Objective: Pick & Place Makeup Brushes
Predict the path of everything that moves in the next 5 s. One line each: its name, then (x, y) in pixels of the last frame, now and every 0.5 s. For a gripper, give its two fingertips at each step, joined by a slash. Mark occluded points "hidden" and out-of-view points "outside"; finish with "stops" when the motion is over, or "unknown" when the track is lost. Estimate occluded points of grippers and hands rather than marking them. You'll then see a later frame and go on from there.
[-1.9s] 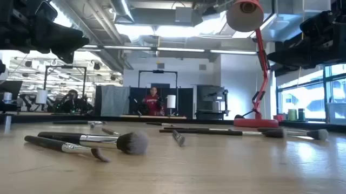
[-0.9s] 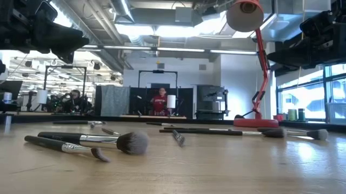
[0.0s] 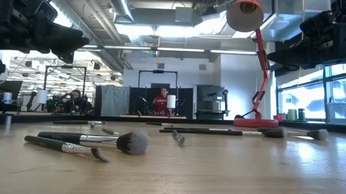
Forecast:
slim black makeup brush: (80, 122) (80, 122) (80, 122) (80, 122) (80, 122) (80, 122) (84, 116) (88, 109) (76, 51) (26, 14) hidden
robot's left gripper: (89, 41)/(83, 35) (95, 48)/(94, 44) (92, 50)/(95, 47) (101, 89)/(105, 87) (105, 105)/(109, 105) (104, 121)/(108, 121) (99, 126)/(101, 126) (110, 105)/(110, 105) (99, 55)/(99, 55) (52, 6)/(51, 6) outside
robot's right gripper: (269, 58)/(268, 58) (269, 27)/(269, 29) (259, 63)/(259, 64) (252, 72)/(252, 73) (255, 86)/(255, 86) (255, 87)/(256, 88) (255, 87)/(256, 88) (255, 87)/(255, 87) (252, 86)/(253, 86) (248, 77)/(249, 78) (249, 78)/(249, 79)

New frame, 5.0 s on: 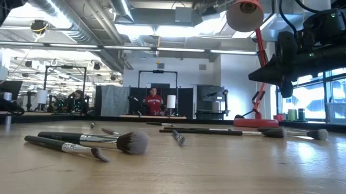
slim black makeup brush: (161, 124) (161, 124) (161, 124) (161, 124) (161, 124) (161, 124) (161, 124) (161, 124) (161, 124) (161, 124) (139, 77)
robot's left gripper: outside outside outside (21, 27)/(17, 19) (102, 55)/(105, 55) (169, 83)/(169, 85) (177, 118)/(176, 121) (171, 120)/(170, 122) (172, 125)/(171, 128) (173, 126)/(172, 128) (171, 121)/(171, 121)
robot's right gripper: (249, 78)/(249, 79) (249, 78)/(249, 79) (249, 78)/(249, 79) (246, 71)/(246, 72) (231, 76)/(232, 77) (230, 84)/(231, 85) (239, 92)/(239, 93) stops

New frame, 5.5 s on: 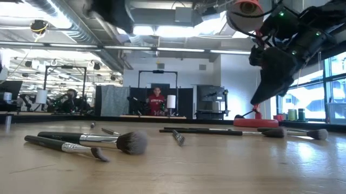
small round-tipped makeup brush: (93, 125) (93, 125) (93, 125) (93, 125) (93, 125) (93, 125) (93, 125) (87, 124) (79, 124) (58, 95) (15, 23)
robot's left gripper: (132, 33)/(132, 33) outside outside outside outside (9, 23)/(6, 20) (87, 75)/(81, 76) (98, 112)/(87, 113) (90, 128)/(84, 129) (91, 96)/(91, 96) (26, 21)/(26, 21)
robot's right gripper: (252, 105)/(253, 105) (244, 96)/(244, 96) (241, 93)/(241, 94) (241, 93)/(241, 93) (240, 92)/(241, 93) (233, 82)/(233, 83) (232, 81)/(232, 81) (240, 91)/(240, 91) (246, 97)/(246, 97) stops

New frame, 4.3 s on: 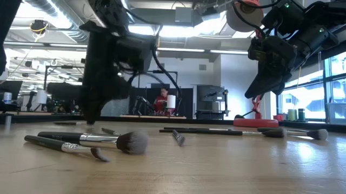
small round-tipped makeup brush: (75, 123) (32, 51) hidden hidden hidden hidden hidden hidden hidden hidden hidden
robot's left gripper: (91, 122)/(90, 122) (63, 49)/(63, 49) outside outside outside outside (131, 48)/(133, 45) (211, 87)/(214, 86) (172, 127)/(173, 126) (124, 126)/(116, 127) (127, 137)/(125, 137)
robot's right gripper: (246, 97)/(246, 98) (248, 98)/(248, 99) (248, 98)/(248, 98) (248, 98)/(248, 99) (249, 100)/(249, 100) (242, 92)/(242, 93) (238, 87)/(238, 87) (272, 108)/(272, 108) (270, 107)/(270, 107) (268, 106)/(269, 107) (264, 104)/(264, 105)

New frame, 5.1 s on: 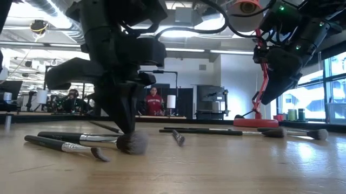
thin detail makeup brush: (110, 128) (112, 130) (114, 131) (103, 96) (84, 36) hidden hidden hidden hidden hidden hidden
robot's left gripper: (127, 136)/(127, 136) (141, 119)/(133, 122) (139, 135)/(131, 138) (141, 132)/(141, 132) (104, 37)/(104, 37) outside outside outside outside (59, 40)/(58, 37) (145, 87)/(140, 82)
robot's right gripper: (263, 104)/(264, 104) (263, 104)/(264, 104) (264, 104)/(265, 105) (264, 104)/(265, 105) (267, 106)/(267, 106) (265, 105)/(265, 105) (265, 105)/(265, 105) (265, 105)/(265, 105) (265, 105)/(265, 105) (257, 100)/(257, 101) (258, 100)/(258, 101)

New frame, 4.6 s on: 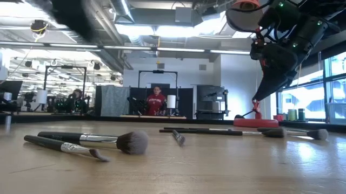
large fluffy powder brush: (94, 141) (93, 141) (93, 141) (90, 126) (85, 88) (82, 66) hidden hidden hidden hidden hidden
robot's left gripper: (96, 44)/(97, 39) (144, 114)/(137, 112) (138, 130)/(121, 127) (141, 142)/(131, 141) (148, 132)/(148, 132) (89, 9)/(89, 8) outside outside outside outside outside

